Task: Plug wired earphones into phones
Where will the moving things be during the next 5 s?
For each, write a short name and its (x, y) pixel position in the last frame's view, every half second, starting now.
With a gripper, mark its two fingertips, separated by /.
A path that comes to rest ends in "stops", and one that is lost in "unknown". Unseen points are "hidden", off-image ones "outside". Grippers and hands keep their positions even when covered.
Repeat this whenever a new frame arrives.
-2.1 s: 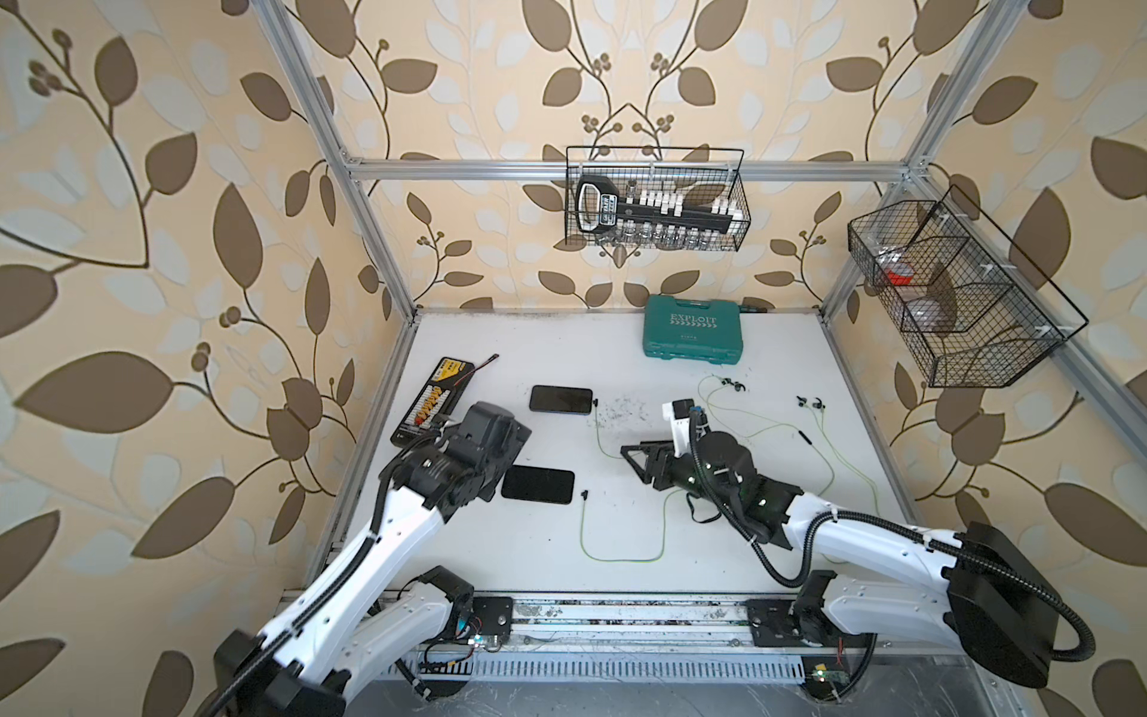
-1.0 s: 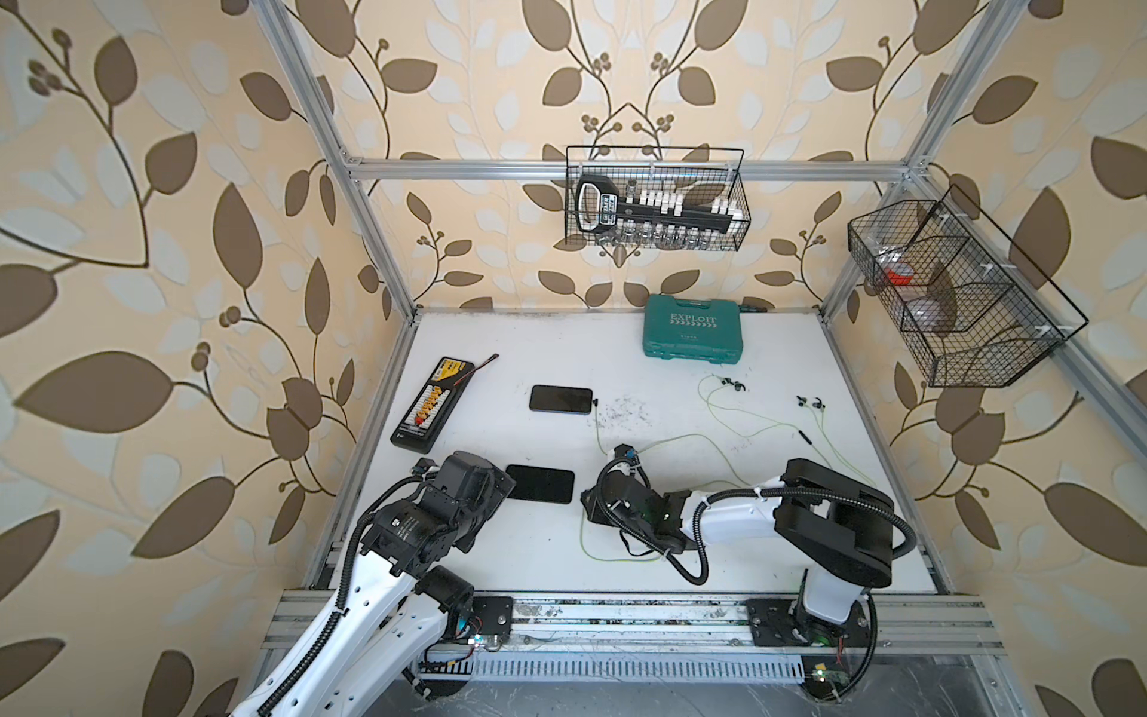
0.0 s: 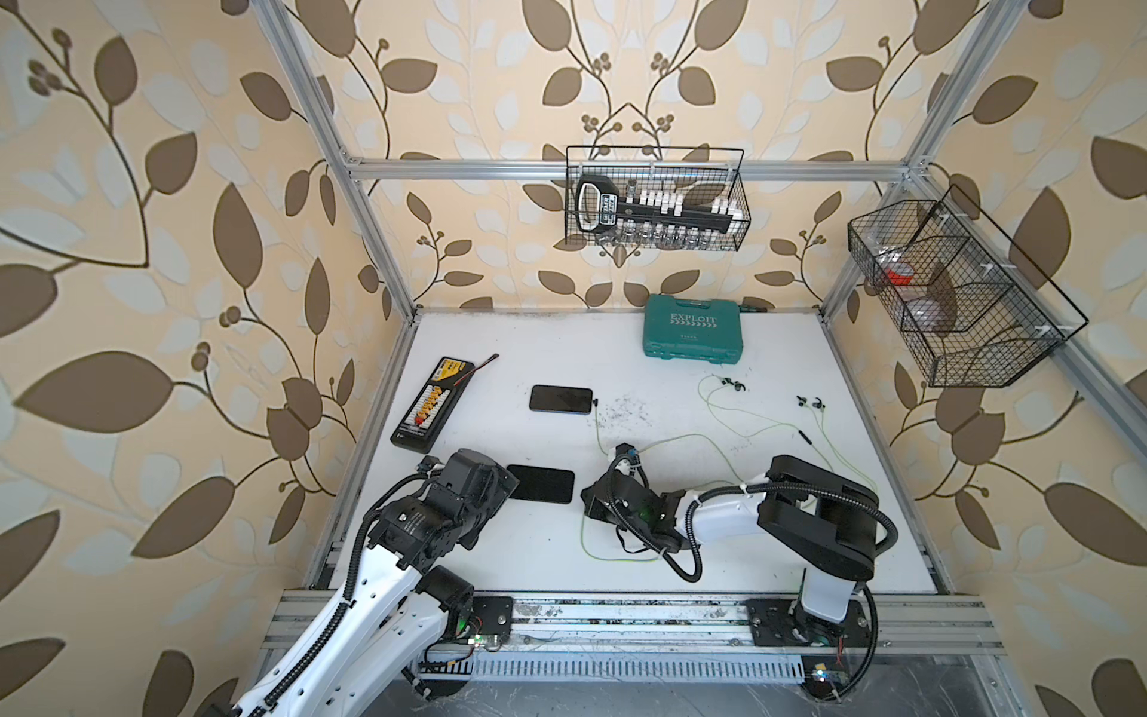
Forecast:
robot's left gripper: (480, 517)/(510, 476) (482, 518)/(512, 477) (484, 517)/(513, 476) (489, 521)/(517, 479) (517, 526)/(542, 481) (536, 516)/(552, 470) (536, 509)/(550, 466) (537, 503)/(549, 463) (538, 502)/(547, 470) stops
robot's right gripper: (584, 492)/(590, 494) (583, 489)/(588, 491) (585, 489)/(587, 490) (593, 488)/(594, 488) (631, 465)/(632, 465) (626, 476)/(627, 476) (624, 478)/(624, 477) (620, 486)/(621, 485) (621, 486)/(622, 485) (618, 491)/(620, 490) (606, 499)/(607, 498)

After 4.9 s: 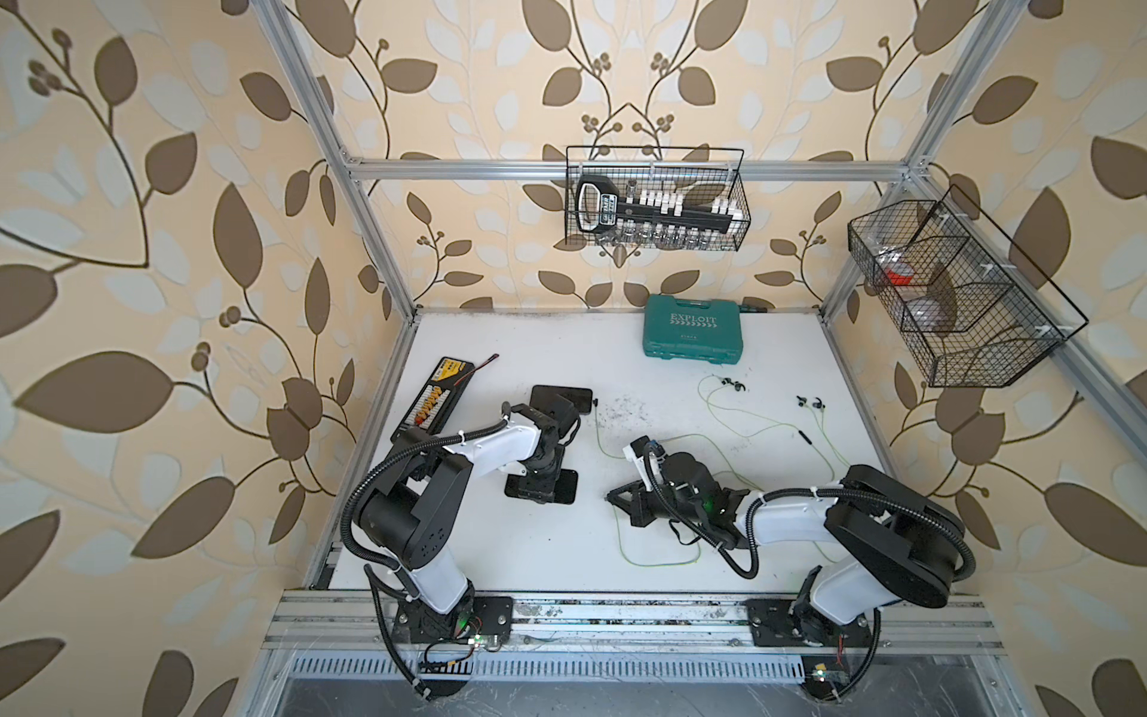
black smartphone: (541, 484) (547, 477) (553, 468) (559, 462) stops
robot's left gripper: (543, 500)/(551, 470) (550, 494)/(556, 462) (553, 482)/(558, 448) (565, 479)/(570, 444) stops
robot's right gripper: (609, 497)/(610, 496) (603, 488)/(604, 488) (608, 470)/(609, 470) stops

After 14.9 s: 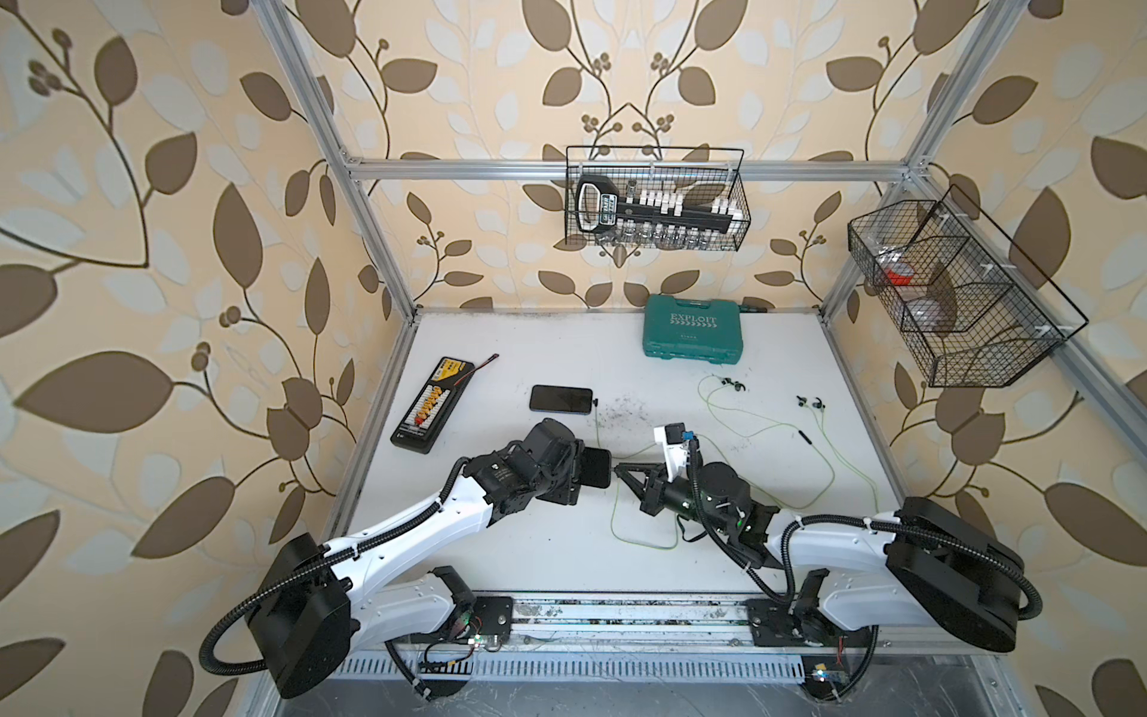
black smartphone: (572, 464) (572, 466) (570, 466) (570, 466) (572, 465) (574, 465) (559, 467) (536, 477) (532, 484) stops
robot's left gripper: (579, 482)/(582, 447) (579, 484)/(583, 449) (577, 484)/(581, 449) (577, 484)/(581, 449) (580, 483)/(584, 449) (581, 483)/(586, 449) (564, 484)/(569, 450) (533, 492)/(538, 458) (534, 506)/(540, 472) (530, 510)/(539, 464) (469, 434)/(508, 402)
robot's right gripper: (617, 469)/(618, 468) (617, 470)/(618, 469) (615, 471)/(615, 471) (613, 472)/(614, 472) (614, 471)/(615, 471) (614, 471)/(615, 471) (613, 468)/(630, 458) (626, 462)/(647, 451) (629, 461)/(652, 450) (636, 455)/(662, 444) (665, 432)/(711, 419)

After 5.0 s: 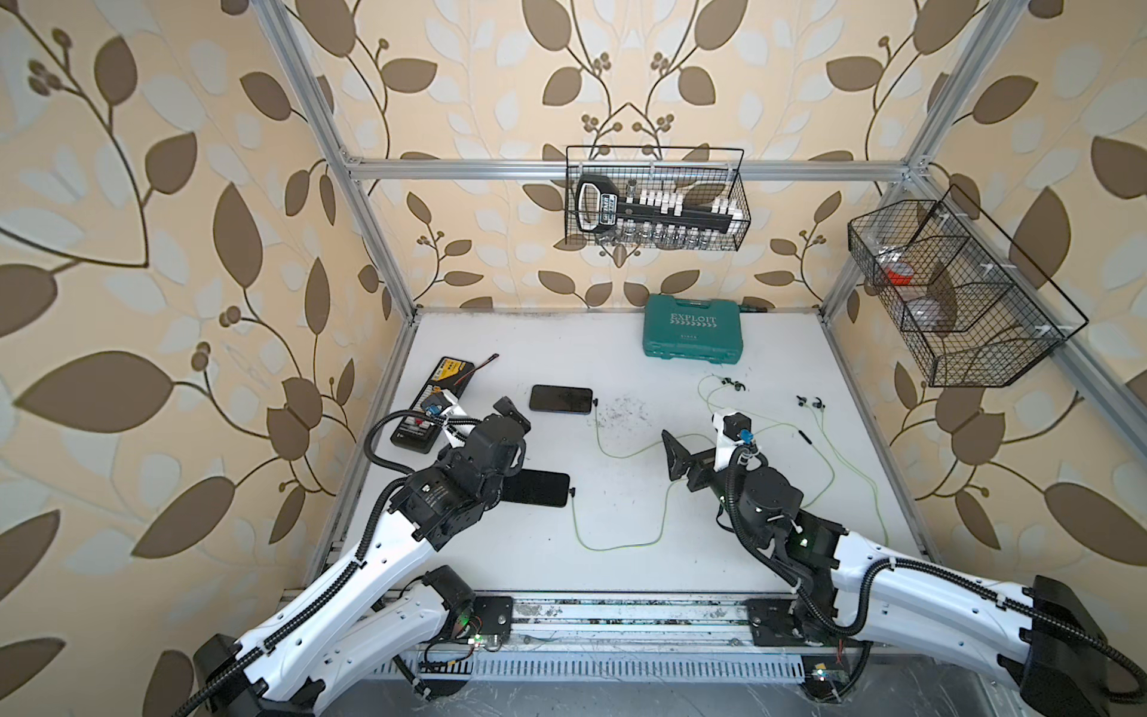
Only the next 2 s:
robot's left gripper: (469, 434)/(508, 402) (441, 416)/(488, 406) (454, 423)/(497, 417) (463, 423)/(505, 419) unknown
robot's right gripper: (665, 432)/(711, 419) (771, 404)/(820, 417) (743, 407)/(789, 409) (741, 409)/(785, 409) unknown

